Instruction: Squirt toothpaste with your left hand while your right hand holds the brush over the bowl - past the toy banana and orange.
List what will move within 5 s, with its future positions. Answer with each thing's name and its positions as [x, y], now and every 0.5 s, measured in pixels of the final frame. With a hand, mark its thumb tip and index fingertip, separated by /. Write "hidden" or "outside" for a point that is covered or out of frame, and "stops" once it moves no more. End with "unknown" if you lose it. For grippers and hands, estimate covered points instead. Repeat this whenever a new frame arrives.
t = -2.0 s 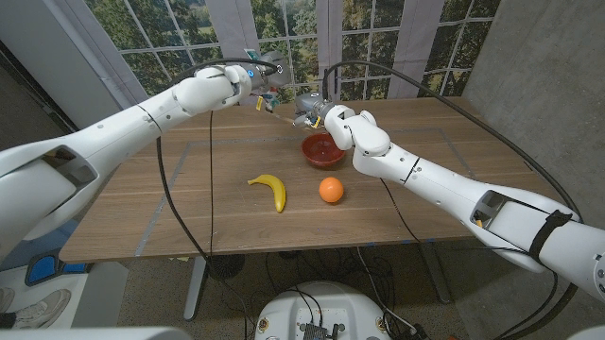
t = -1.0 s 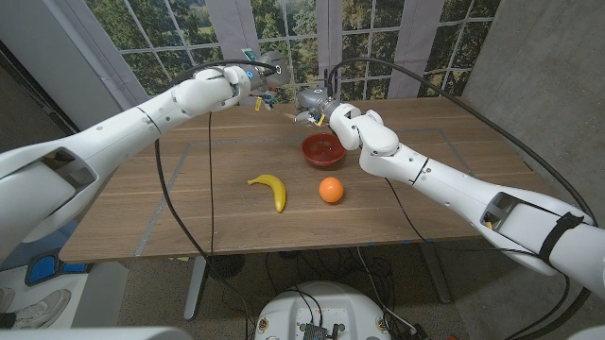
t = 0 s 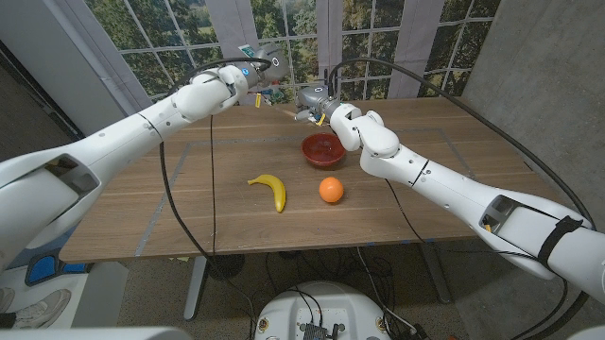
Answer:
toothpaste tube: [259, 71] [255, 68] [253, 70] [255, 73] [256, 75] [255, 76] [256, 77] [256, 81] [258, 88] [263, 91] [267, 92]
wooden toothbrush: [295, 115] [297, 113] [299, 113] [299, 111] [299, 108] stops
left robot hand: [267, 82]/[273, 81] [264, 80]/[270, 78] [264, 79]/[270, 76] [264, 79]/[270, 76] [264, 79]/[270, 76] [263, 77]/[268, 75] [261, 72]/[265, 71] [259, 70]/[262, 73] [257, 74]/[261, 77] [259, 77]/[262, 80] [260, 78]/[263, 82]
right robot hand: [296, 118]/[302, 113] [301, 116]/[305, 111] [302, 116]/[307, 111] [302, 114]/[307, 109] [302, 112]/[307, 107] stops

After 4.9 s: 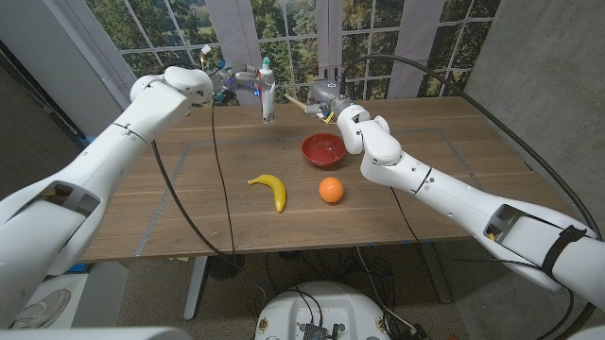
toothpaste tube: [268, 93] [265, 92] [263, 92] [259, 93] [255, 94] [251, 99] [247, 105] [243, 113] [240, 122] [235, 129] [231, 133]
wooden toothbrush: [302, 105] [304, 104] [306, 104] [308, 104] [311, 104] [313, 102] [315, 102] [313, 102] stops
left robot hand: [260, 78]/[264, 82] [258, 78]/[262, 82] [255, 78]/[259, 82] [250, 79]/[255, 83] [245, 81]/[250, 85] [239, 87]/[246, 90] [235, 92]/[241, 95] [231, 102]/[238, 105] [226, 111]/[234, 114] [220, 117]/[229, 121] [216, 121]/[225, 125]
right robot hand: [305, 110]/[310, 105] [306, 110]/[312, 104] [308, 109]/[313, 104] [310, 109]/[316, 103] [312, 108]/[318, 103] [314, 107]/[321, 102] [316, 107]/[322, 101] [315, 107]/[321, 101] stops

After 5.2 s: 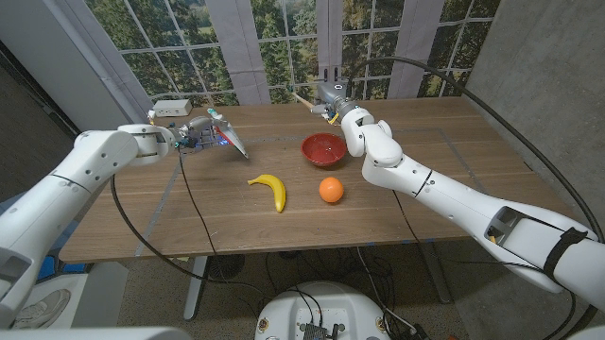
toothpaste tube: [229, 134] [228, 139] [230, 147] stops
wooden toothbrush: [309, 105] [309, 105] [310, 105] [310, 105] [311, 108] [311, 111] [312, 115] [313, 120] [314, 124] [314, 129] [313, 133]
left robot hand: [215, 122]/[224, 127] [213, 121]/[223, 132] [220, 123]/[216, 143] [213, 111]/[203, 141] [213, 99]/[209, 127] [214, 87]/[214, 114] [212, 81]/[218, 107] [210, 77]/[221, 102] [209, 76]/[223, 99] stops
right robot hand: [311, 110]/[317, 104] [311, 110]/[317, 104] [312, 110]/[318, 104] [312, 110]/[318, 104] [313, 113]/[318, 107] [314, 116]/[319, 111] [315, 119]/[320, 115] [315, 123]/[320, 119] [316, 127]/[320, 123] [316, 131]/[320, 127] [315, 135]/[320, 131]

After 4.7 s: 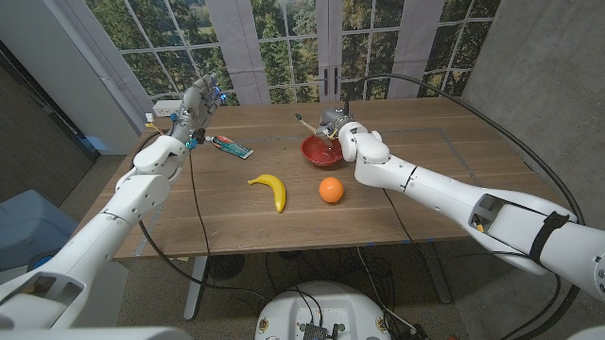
wooden toothbrush: [314, 130] [313, 135] [314, 138] [314, 141] [315, 146] stops
left robot hand: [209, 76]/[224, 97] [211, 75]/[222, 97] [210, 76]/[220, 98] [209, 76]/[219, 98] [208, 76]/[218, 98] [208, 77]/[218, 98] [208, 77]/[218, 98] [209, 79]/[219, 99] [210, 82]/[221, 102] [213, 85]/[224, 105] [216, 89]/[227, 108]
right robot hand: [316, 132]/[320, 128] [315, 137]/[320, 133] [315, 140]/[320, 135] [313, 140]/[319, 134] [309, 138]/[317, 132] [307, 132]/[314, 124] [307, 124]/[311, 114] [305, 113]/[308, 104] [310, 105]/[311, 98] [320, 106]/[318, 96] [328, 113]/[324, 96]

